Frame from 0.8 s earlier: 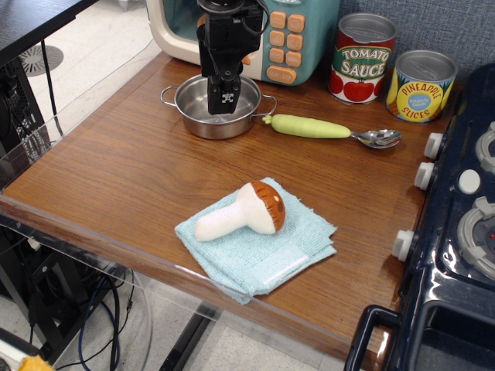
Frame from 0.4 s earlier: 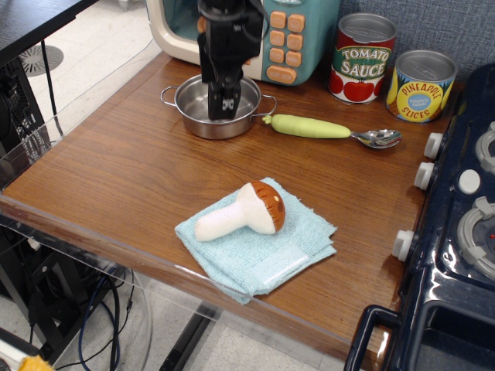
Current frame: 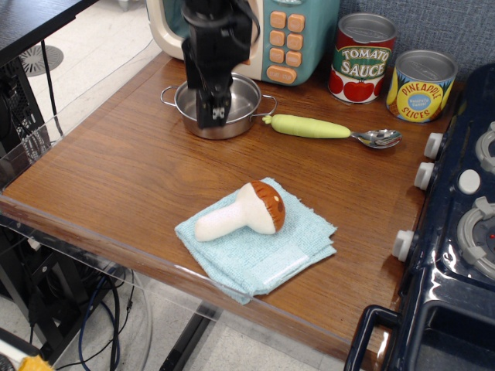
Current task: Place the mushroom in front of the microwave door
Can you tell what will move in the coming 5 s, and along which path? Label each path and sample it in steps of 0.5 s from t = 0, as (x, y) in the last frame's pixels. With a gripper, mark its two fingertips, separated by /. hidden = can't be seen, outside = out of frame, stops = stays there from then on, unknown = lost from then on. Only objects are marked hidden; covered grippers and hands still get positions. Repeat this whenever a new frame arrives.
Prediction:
plush mushroom: (246, 212) (246, 212) (246, 212) (246, 212) (246, 212) (249, 205) (258, 172) (243, 102) (184, 77) (149, 81) (140, 94)
black robot gripper: (209, 128)/(195, 89) (224, 166)/(196, 126) (235, 205)/(208, 162) (240, 239)/(218, 194) (229, 242)/(212, 207) (226, 226)/(219, 209) (234, 195)/(225, 177) (223, 124)/(214, 108) (176, 100)/(162, 90) (144, 104)/(128, 97) (135, 118)/(114, 109)

